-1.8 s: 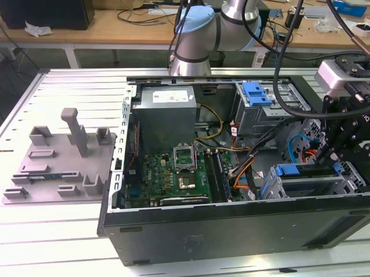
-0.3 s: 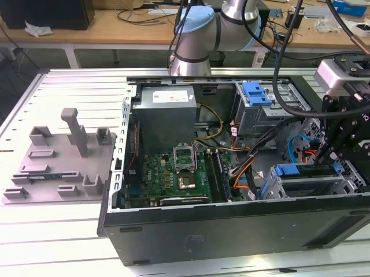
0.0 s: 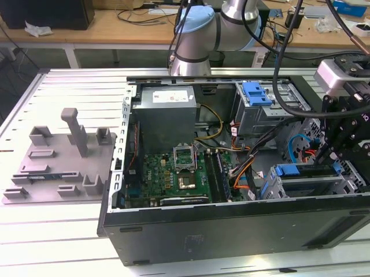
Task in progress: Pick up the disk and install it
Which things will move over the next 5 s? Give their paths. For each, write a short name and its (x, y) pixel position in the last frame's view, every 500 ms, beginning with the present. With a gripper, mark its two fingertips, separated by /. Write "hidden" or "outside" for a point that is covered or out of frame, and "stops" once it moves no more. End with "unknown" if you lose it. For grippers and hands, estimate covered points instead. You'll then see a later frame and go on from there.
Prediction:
black Robotiq gripper: (316, 163)/(322, 164) (316, 164)/(322, 165) (315, 165)/(322, 166) (314, 166)/(321, 167) (314, 161)/(323, 166) (313, 157)/(325, 166) (312, 152)/(326, 165) (312, 147)/(328, 164) (317, 143)/(333, 160) (322, 139)/(337, 155) (325, 136)/(340, 153)

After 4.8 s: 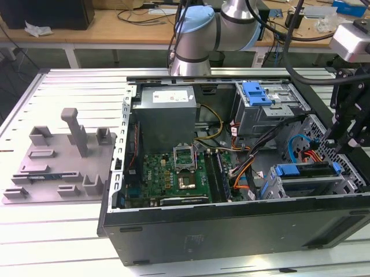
black Robotiq gripper: (325, 137)/(340, 153) (325, 136)/(340, 152) (325, 135)/(339, 151) (324, 134)/(339, 151) (323, 134)/(337, 150) (320, 133)/(334, 149) (317, 133)/(331, 147) (314, 133)/(327, 146) (311, 135)/(323, 148) (309, 139)/(318, 150) (308, 146)/(313, 151)

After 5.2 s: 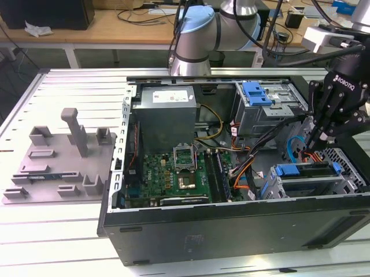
black Robotiq gripper: (307, 149)/(312, 151) (307, 150)/(311, 152) (307, 152)/(312, 153) (309, 154)/(314, 156) (309, 156)/(314, 158) (309, 158)/(313, 160) (309, 158)/(314, 160) (309, 159)/(314, 160) stops

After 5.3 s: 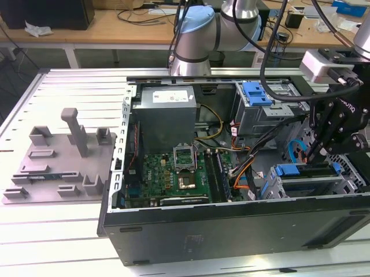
black Robotiq gripper: (308, 162)/(312, 163) (307, 162)/(312, 164) (307, 162)/(312, 164) (307, 163)/(311, 165) (306, 164)/(311, 165) (306, 164)/(310, 166) (305, 165)/(310, 167) (305, 166)/(309, 167) (304, 164)/(311, 167) (307, 158)/(315, 164) (313, 148)/(324, 156)

